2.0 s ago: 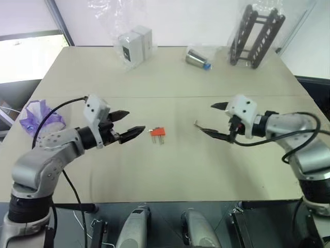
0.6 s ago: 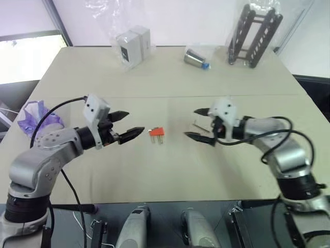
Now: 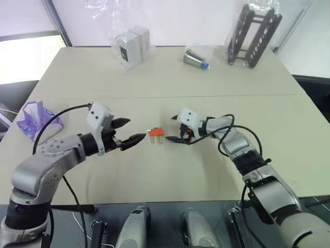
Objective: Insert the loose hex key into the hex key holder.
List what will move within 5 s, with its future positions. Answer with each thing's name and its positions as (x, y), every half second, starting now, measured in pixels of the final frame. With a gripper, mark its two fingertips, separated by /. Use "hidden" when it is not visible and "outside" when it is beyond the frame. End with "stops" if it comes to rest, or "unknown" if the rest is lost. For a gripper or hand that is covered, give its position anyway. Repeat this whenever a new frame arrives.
orange hex key holder: (157, 133) (154, 134) (155, 134) (159, 126) (164, 92) (162, 89) (163, 90) (163, 90) (163, 92) (160, 95) (159, 96)
left gripper: (130, 120)/(146, 134) (128, 119)/(144, 133) (128, 119)/(144, 133) (130, 114)/(146, 128) (154, 86)/(167, 101) (160, 81)/(171, 94) (162, 83)/(167, 89) (162, 84)/(167, 89) (162, 88)/(166, 92) (159, 91)/(163, 95) (158, 93)/(162, 97)
right gripper: (171, 118)/(165, 137) (161, 121)/(156, 140) (161, 123)/(158, 138) (164, 121)/(162, 129) (171, 83)/(171, 96) (170, 79)/(170, 92) (170, 79)/(170, 93) (170, 80)/(170, 93) (177, 74)/(173, 102) (198, 107)/(185, 121) (200, 116)/(188, 131)

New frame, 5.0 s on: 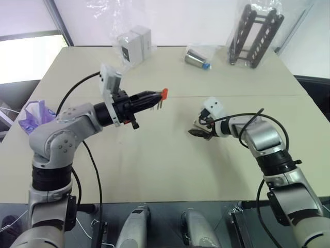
orange hex key holder: (159, 96) (158, 97) (159, 97) (160, 91) (160, 90) (160, 90) stops
silver L-shaped hex key: (200, 127) (200, 126) (191, 75) (172, 32) (167, 46) (163, 55) (163, 57) (163, 59) stops
left gripper: (158, 93)/(162, 97) (157, 94)/(161, 97) (158, 94)/(162, 97) (160, 87)/(163, 91) (159, 86)/(163, 90) (159, 86)/(163, 89) stops
right gripper: (200, 116)/(188, 131) (196, 122)/(193, 127) (190, 72)/(188, 73) (173, 24)/(170, 27) (167, 40)/(164, 43) (162, 49)/(158, 52) (162, 51)/(159, 54) (163, 53)/(160, 56) stops

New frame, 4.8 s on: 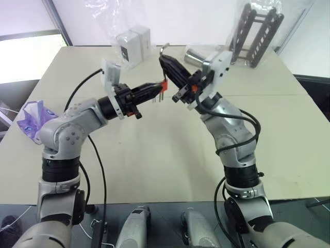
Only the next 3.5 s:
orange hex key holder: (160, 88) (160, 87) (160, 83) (158, 81) (159, 81) (181, 115) (179, 128) (175, 136)
silver L-shaped hex key: (163, 61) (163, 59) (164, 55) (162, 57) (165, 77) (187, 113) (185, 127) (179, 136)
left gripper: (159, 84)/(162, 87) (159, 83)/(162, 86) (158, 78)/(162, 81) (157, 76)/(161, 80) (157, 76)/(161, 80) (178, 111)/(183, 114) (180, 123)/(185, 123) (178, 130)/(183, 127)
right gripper: (162, 55)/(159, 58) (163, 53)/(159, 56) (164, 49)/(161, 52) (163, 51)/(159, 55) (178, 77)/(162, 92) (219, 83)/(201, 98) stops

